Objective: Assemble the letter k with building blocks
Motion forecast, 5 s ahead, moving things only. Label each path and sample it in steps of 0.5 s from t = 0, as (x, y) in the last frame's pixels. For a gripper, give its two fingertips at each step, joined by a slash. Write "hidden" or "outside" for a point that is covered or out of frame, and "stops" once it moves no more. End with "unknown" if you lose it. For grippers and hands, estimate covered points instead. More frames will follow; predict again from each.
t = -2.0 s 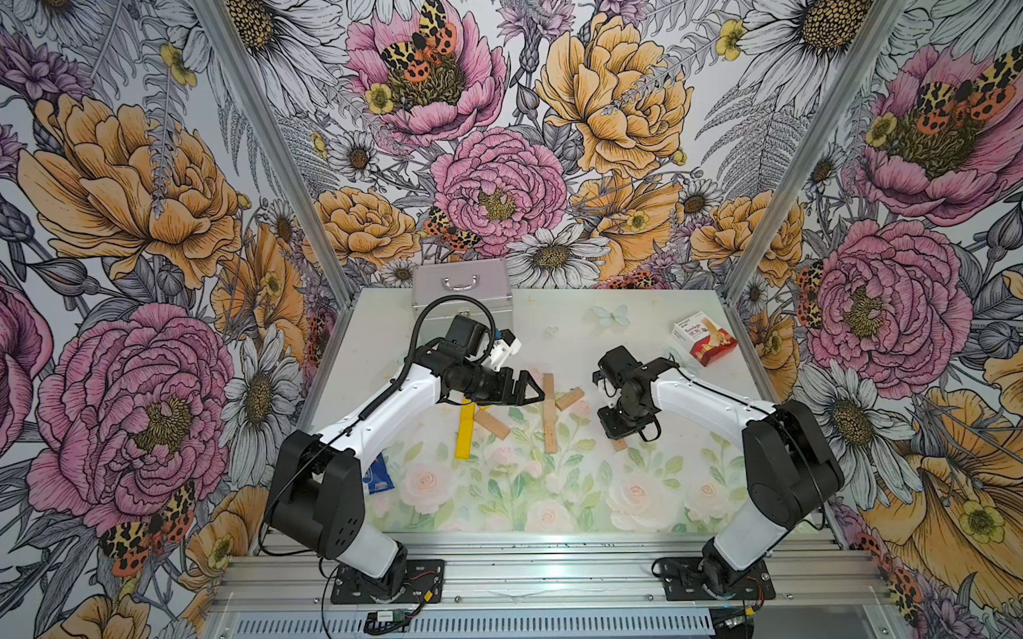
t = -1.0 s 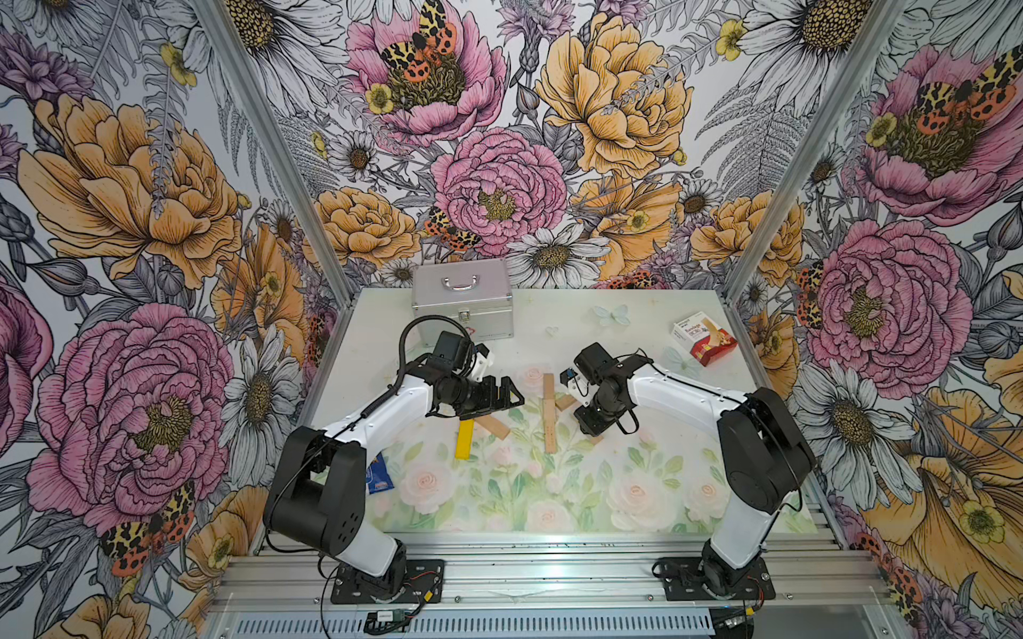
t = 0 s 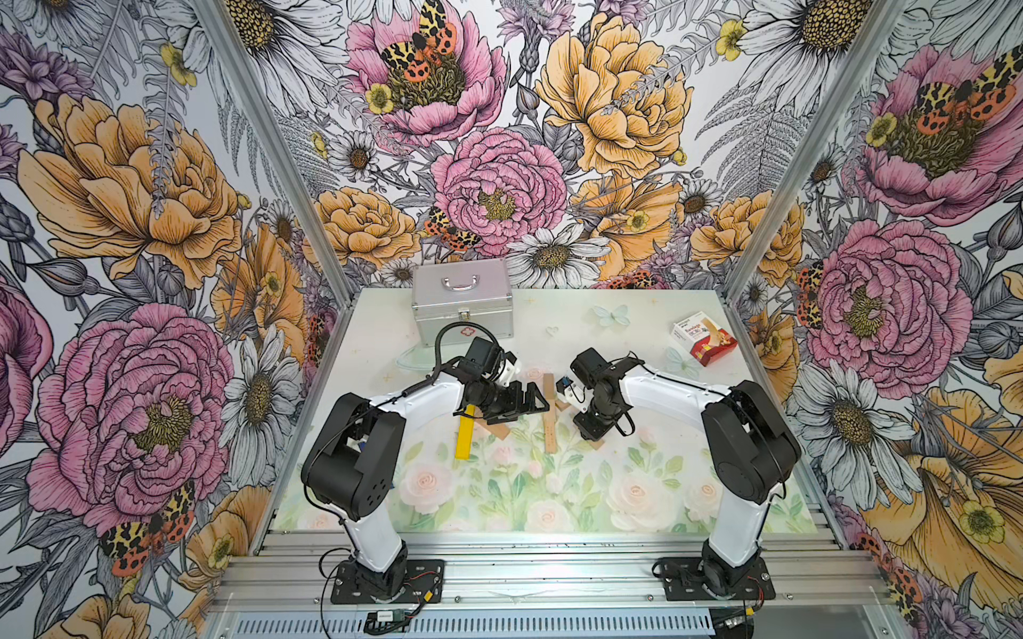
left gripper: (540, 415)/(550, 407) (537, 425)/(564, 412) (540, 431)/(569, 418) (543, 430)/(573, 417) (540, 427)/(569, 411) (523, 419)/(551, 403) (505, 411)/(532, 395) (501, 406)/(528, 390) stops

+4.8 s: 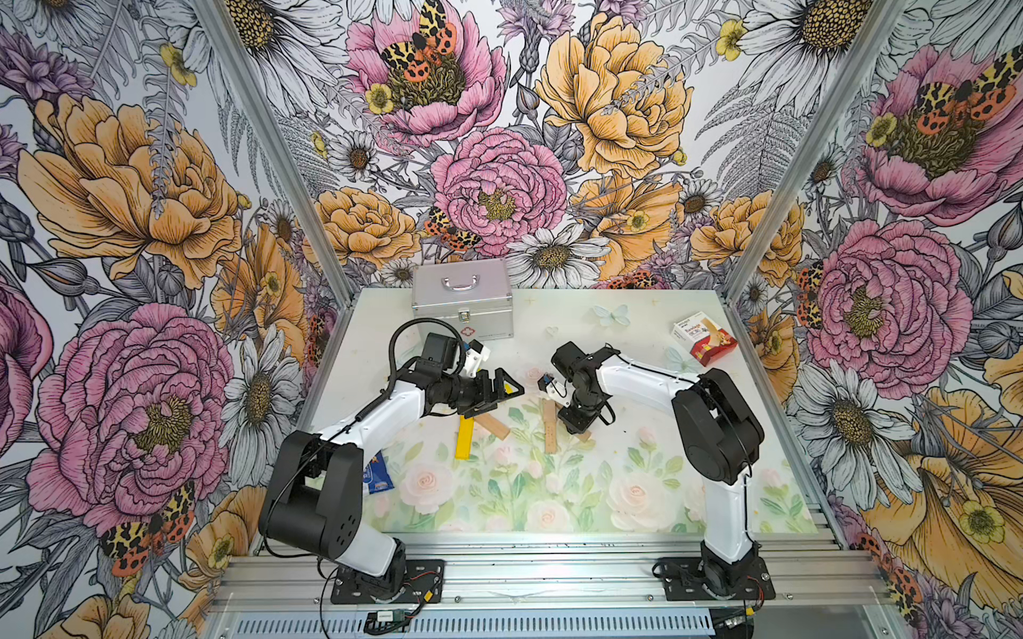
right gripper: (571, 433)/(582, 425) (569, 430)/(580, 422) (568, 429)/(580, 421) (567, 428)/(579, 420) (567, 428)/(579, 418) (566, 426)/(578, 416) (569, 421)/(581, 412) (586, 419)/(594, 410) (584, 421)/(592, 413) (588, 416)/(596, 408) (585, 414)/(588, 403)

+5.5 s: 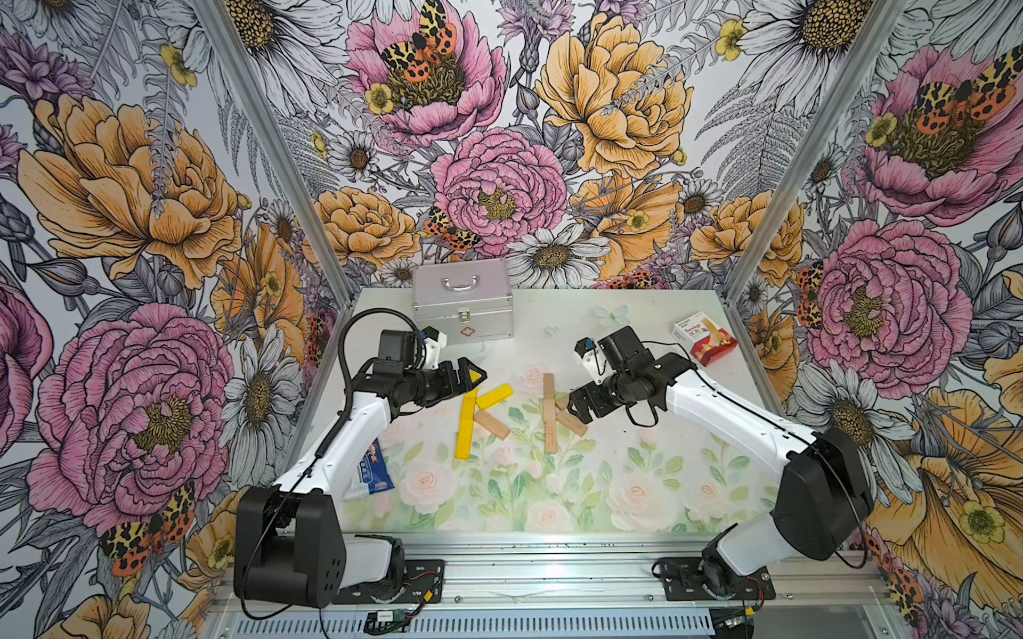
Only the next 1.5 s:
left gripper: (470, 387)/(488, 375) (425, 386)/(422, 365) (424, 414)/(416, 388) (390, 378)/(424, 372)
right gripper: (574, 417)/(569, 401) (643, 399)/(641, 378) (663, 403)/(665, 382) (662, 381)/(689, 374)

